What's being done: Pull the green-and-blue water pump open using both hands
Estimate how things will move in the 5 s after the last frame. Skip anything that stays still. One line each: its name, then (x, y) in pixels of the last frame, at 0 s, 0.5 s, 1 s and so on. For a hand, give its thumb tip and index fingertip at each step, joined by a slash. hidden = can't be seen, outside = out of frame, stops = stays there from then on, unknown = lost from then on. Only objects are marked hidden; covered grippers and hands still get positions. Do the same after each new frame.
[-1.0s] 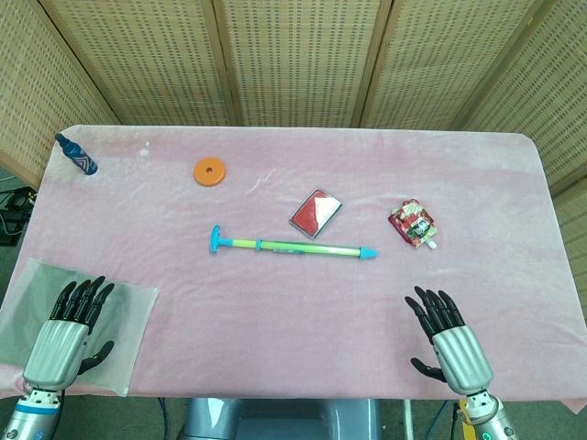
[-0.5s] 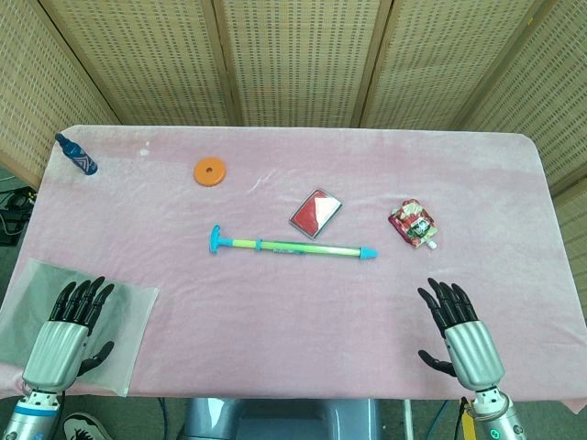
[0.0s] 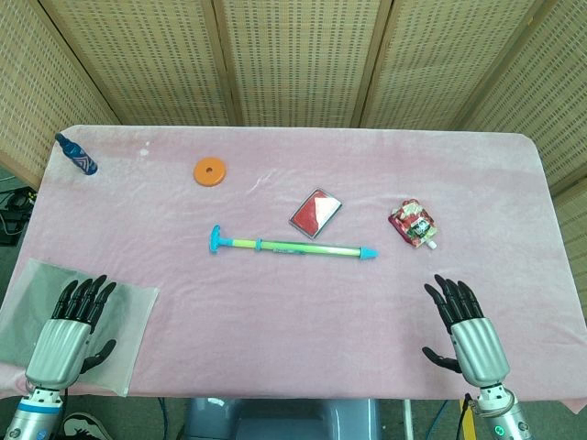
green-and-blue water pump: (293, 247) (293, 247) (293, 247) (293, 247) (293, 247) (293, 247) (293, 255) (290, 257) (280, 252) (276, 251) (281, 254)
left robot hand: (115, 341)/(116, 282) (132, 300)/(137, 242) (177, 269)/(186, 234) (207, 254)/(214, 228) (223, 252)/(229, 232) (236, 250)/(242, 236) (241, 254)/(245, 244) (235, 253)/(239, 243) (220, 250)/(223, 240) (214, 251)/(216, 241) (219, 255)/(222, 245)
right robot hand: (423, 348)/(425, 284) (428, 345)/(432, 280) (434, 339)/(441, 275) (439, 334)/(448, 269) (442, 332)/(451, 268) (445, 330)/(455, 265) (445, 328)/(457, 264) (442, 333)/(452, 268) (426, 329)/(428, 272) (397, 312)/(389, 263) (368, 294)/(360, 247)

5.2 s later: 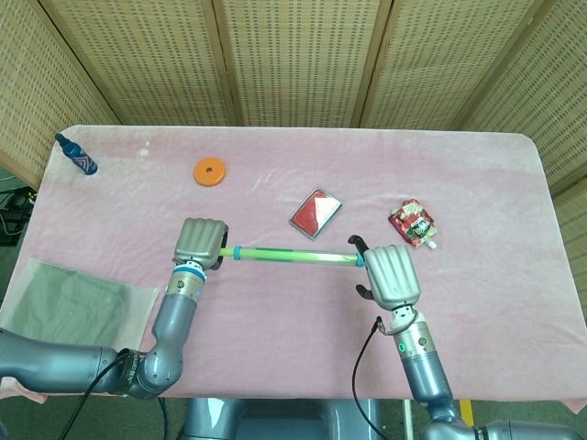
green-and-blue water pump: (283, 256) (289, 262) (292, 266) (290, 265) (288, 262) (289, 258) (290, 253) (292, 252) (294, 253) (291, 261) (287, 270)
left robot hand: (221, 257)/(224, 247) (227, 263)/(229, 252) (228, 266)/(231, 255) (225, 266)/(227, 255) (212, 265)/(213, 254) (191, 263)/(191, 252) (177, 261)/(177, 251) (172, 262)/(172, 251) (171, 263)/(170, 252) (169, 268)/(173, 236) (166, 276)/(177, 217)
right robot hand: (357, 287)/(349, 241) (357, 281)/(354, 252) (361, 280)/(360, 261) (367, 276)/(366, 262) (380, 272)/(381, 258) (401, 265)/(402, 251) (416, 258)/(417, 243) (427, 255)/(430, 240) (432, 256)/(436, 241) (440, 266)/(443, 231) (445, 283)/(448, 220)

